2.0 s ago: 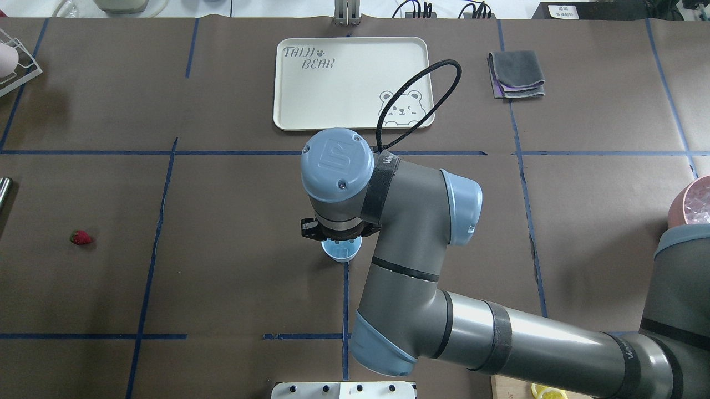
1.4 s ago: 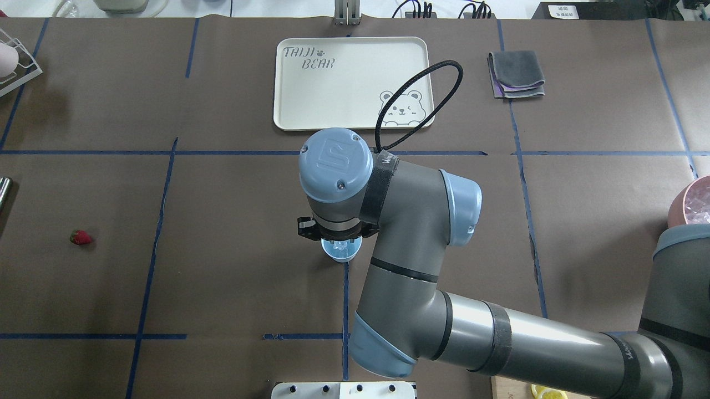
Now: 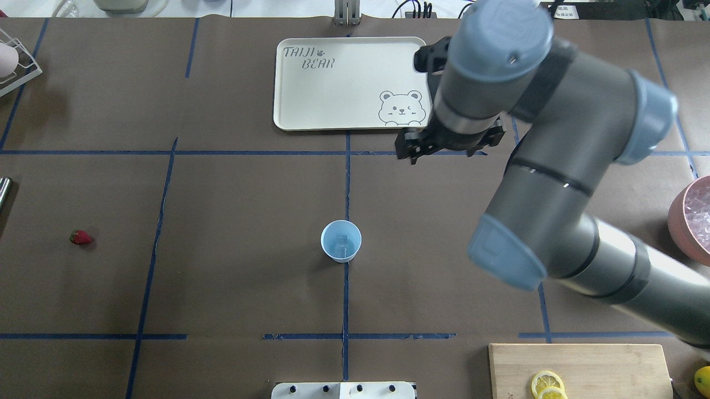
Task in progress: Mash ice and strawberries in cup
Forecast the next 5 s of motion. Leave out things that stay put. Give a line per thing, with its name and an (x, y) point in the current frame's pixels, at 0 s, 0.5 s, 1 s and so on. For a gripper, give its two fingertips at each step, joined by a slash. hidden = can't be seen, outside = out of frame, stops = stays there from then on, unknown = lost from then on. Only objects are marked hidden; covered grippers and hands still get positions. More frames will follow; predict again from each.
red strawberry: (81, 237) (81, 237) (81, 237) (81, 237) (81, 237) (81, 237) (80, 237) (82, 235) (134, 217) (215, 204) (297, 205)
robot's left gripper: outside (1, 213)/(48, 208) (41, 235)/(86, 229) (49, 240)/(91, 234) (54, 239)/(94, 234) (56, 239)/(94, 234) (68, 237)/(87, 234) (72, 235)/(88, 233) (111, 222)/(128, 218) (211, 207)/(229, 201) (287, 209)/(303, 201)
robot's right gripper: (412, 161)/(463, 154) (493, 125)/(541, 121) (534, 122)/(581, 117) (540, 123)/(587, 117) (540, 123)/(587, 117) (540, 123)/(588, 117) (541, 123)/(588, 117) (545, 119)/(593, 113) (606, 118)/(654, 109) (702, 131)/outside outside

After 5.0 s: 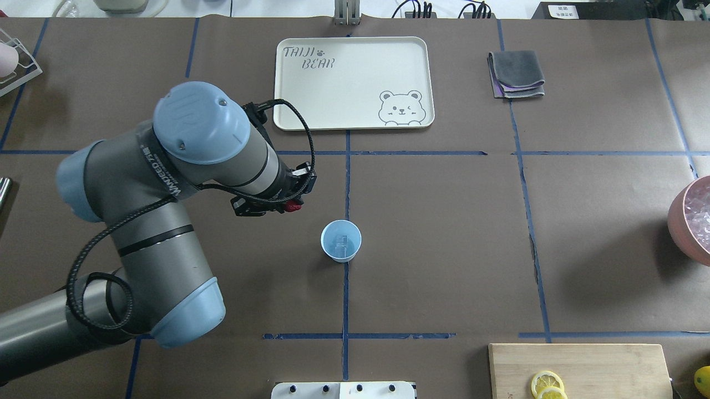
red strawberry: (292, 205) (326, 219) (340, 234) stops
robot's left gripper: (282, 208)/(298, 201) (320, 221)/(335, 214) (329, 238)/(344, 231) (330, 242)/(346, 235) (310, 238)/(353, 220) (239, 204)/(284, 191) (129, 183)/(176, 178) outside/(48, 188) outside/(11, 187) outside/(4, 194) outside/(4, 197)

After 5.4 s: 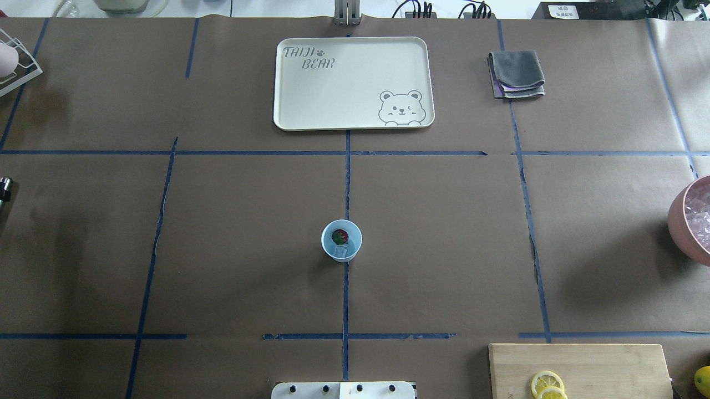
steel muddler with black tip: (0, 204) (0, 204) (0, 204) (0, 204) (0, 204) (5, 199) (18, 174) (40, 123) (87, 102) (163, 112) (254, 137)
robot's left gripper: outside/(5, 197) outside/(7, 197) outside/(12, 201) outside/(11, 205) outside/(7, 205) outside/(9, 199) (19, 151)/(31, 153) (36, 96)/(49, 98) (69, 62)/(82, 66) (153, 82)/(167, 87) (251, 112)/(265, 120)

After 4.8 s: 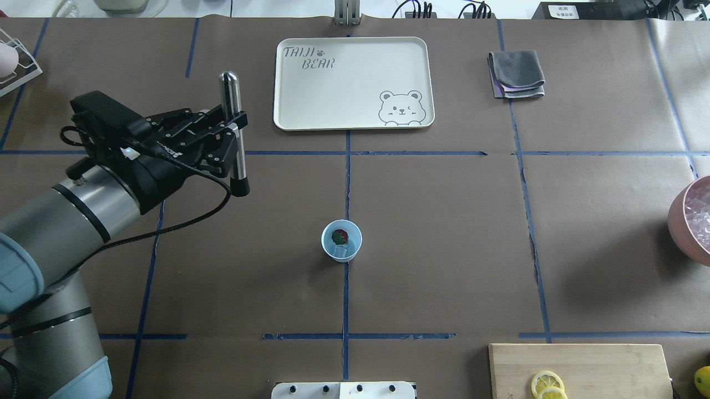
steel muddler with black tip: (235, 134) (282, 144) (316, 170) (322, 192) (327, 197) (332, 198) (333, 200) (333, 204) (336, 212) stops
robot's left gripper: (228, 108)/(242, 115) (277, 121)/(290, 130) (312, 148)/(324, 157) (319, 173)/(330, 181) (323, 175)/(334, 183) (328, 177)/(340, 185) (329, 179)/(340, 187) (327, 184)/(338, 191) (332, 192)/(344, 199) stops

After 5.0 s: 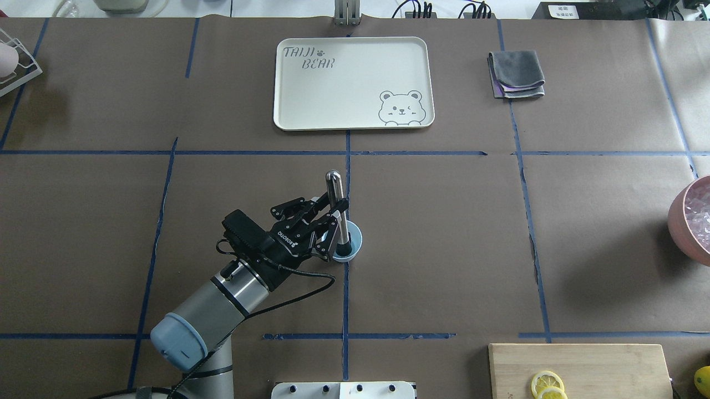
steel muddler with black tip: (338, 214) (339, 205) (325, 179) (299, 143) (201, 110) (90, 123) (36, 168) (6, 201) (1, 194) hidden hidden
robot's left gripper: (335, 193)/(346, 201) (335, 187)/(346, 194) (337, 159)/(349, 167) (298, 118)/(311, 124) (196, 85)/(206, 88) (85, 97)/(95, 97) (27, 146)/(36, 143) (6, 189)/(17, 185) outside/(3, 201) outside outside

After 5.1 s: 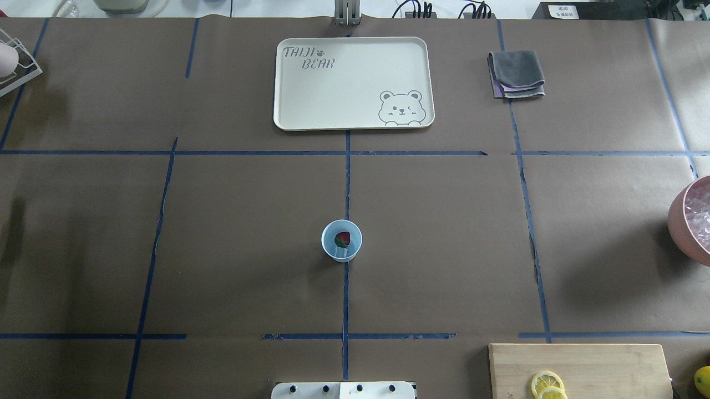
robot's left gripper: outside outside outside outside outside outside/(8, 190) outside outside outside stops

